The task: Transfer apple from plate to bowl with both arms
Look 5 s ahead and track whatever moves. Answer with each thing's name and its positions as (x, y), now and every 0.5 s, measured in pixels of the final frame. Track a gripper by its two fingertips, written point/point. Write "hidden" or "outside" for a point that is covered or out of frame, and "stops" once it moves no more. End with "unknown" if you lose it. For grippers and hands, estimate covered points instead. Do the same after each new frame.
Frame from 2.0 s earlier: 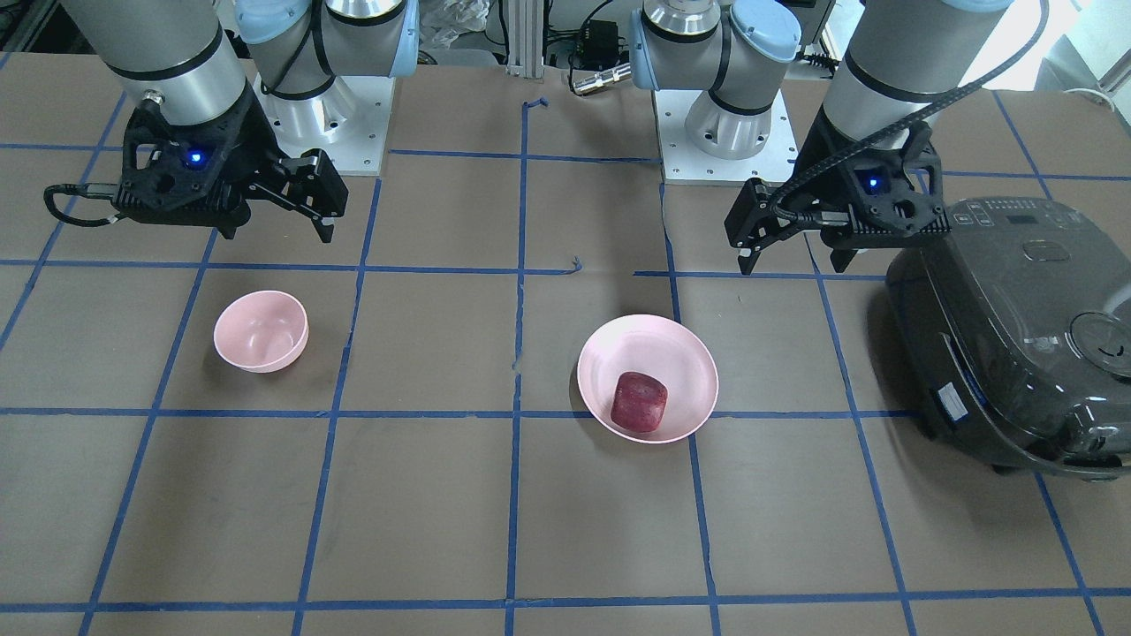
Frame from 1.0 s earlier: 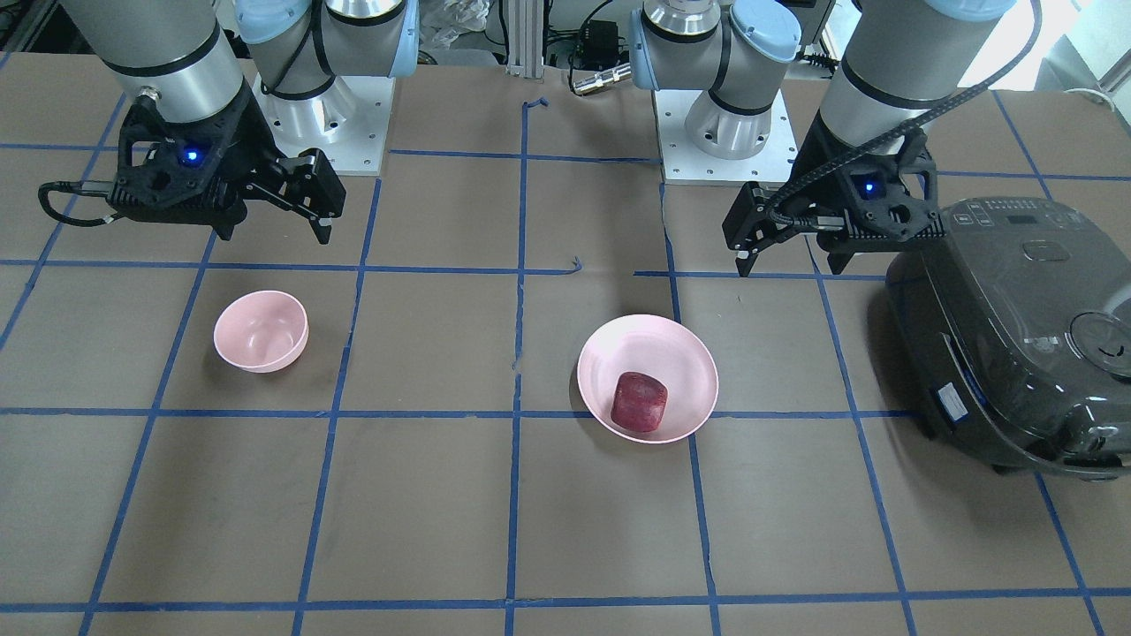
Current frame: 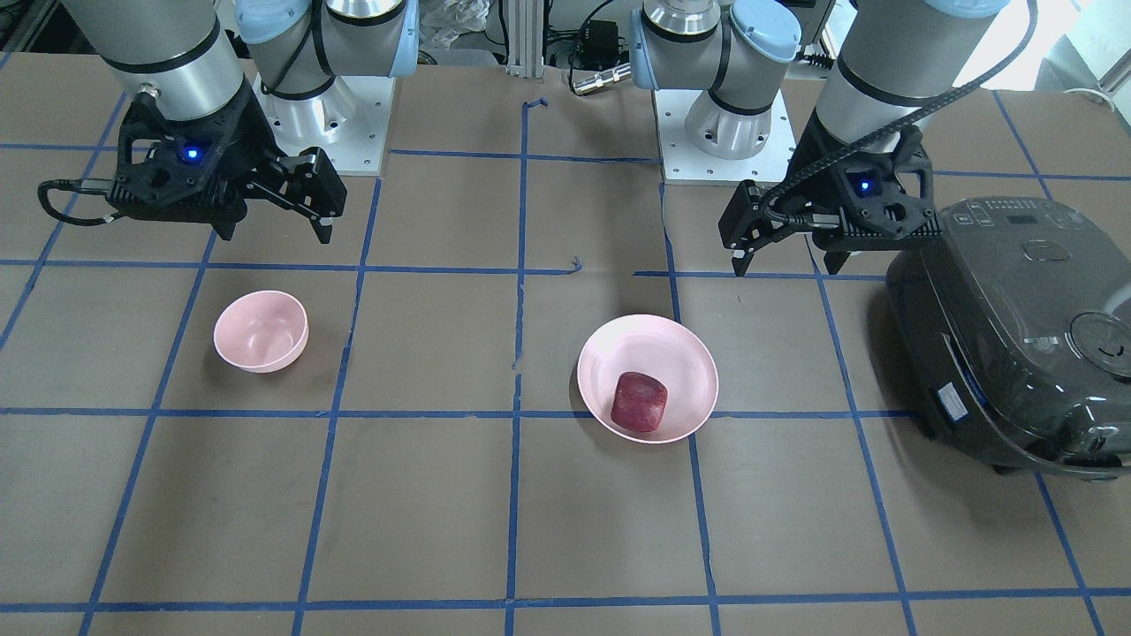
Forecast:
small pink bowl: (260, 330) (260, 330) (260, 330) (260, 330) (260, 330) (260, 330) (260, 330) (260, 330) (260, 330) (265, 330) (304, 329)
robot's left gripper: (826, 269)/(742, 271) (826, 270)/(742, 272) (826, 270)/(742, 272) (825, 271)/(741, 273) (797, 299)/(715, 302) (722, 354)/(646, 351) (686, 389)/(618, 384) (674, 412)/(610, 407) (660, 412)/(600, 405) (655, 415)/(605, 407) (672, 408)/(619, 401)
robot's right gripper: (325, 237)/(236, 234) (323, 238)/(234, 234) (323, 238)/(234, 235) (322, 239)/(233, 235) (313, 249)/(225, 245) (240, 293)/(162, 279) (236, 307)/(166, 307) (238, 322)/(176, 329) (246, 333)/(190, 334) (243, 335)/(232, 334) (275, 328)/(272, 328)

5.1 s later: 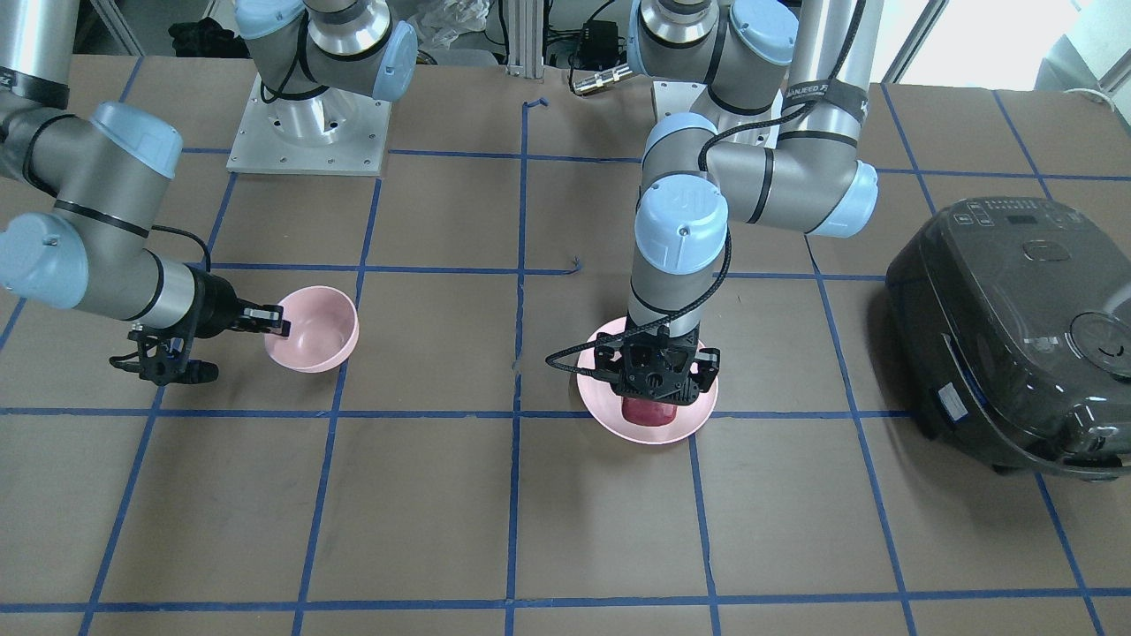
dark red apple: (649, 397) (645, 380) (606, 366) (562, 351) (511, 334) (466, 321) (444, 325) (427, 329) stops
small pink bowl: (311, 329) (402, 321) (419, 326) (425, 333) stops
robot's left gripper: (674, 406)/(621, 399) (674, 388)/(619, 382) (627, 372)/(571, 367) (584, 356)/(529, 353) (545, 338)/(490, 336) (482, 325)/(426, 320) (452, 331)/(399, 327) (453, 339)/(401, 334) (457, 330)/(392, 323) (493, 317)/(422, 309) (654, 315)/(575, 313)
robot's right gripper: (289, 328)/(286, 328) (378, 328)/(375, 328) (393, 335)/(391, 336) (396, 334)/(386, 336) (373, 337)/(323, 345) (288, 326)/(214, 328) (245, 278)/(161, 278) (239, 270)/(153, 269) (241, 269)/(156, 269) (238, 269)/(152, 268) (251, 265)/(166, 260)

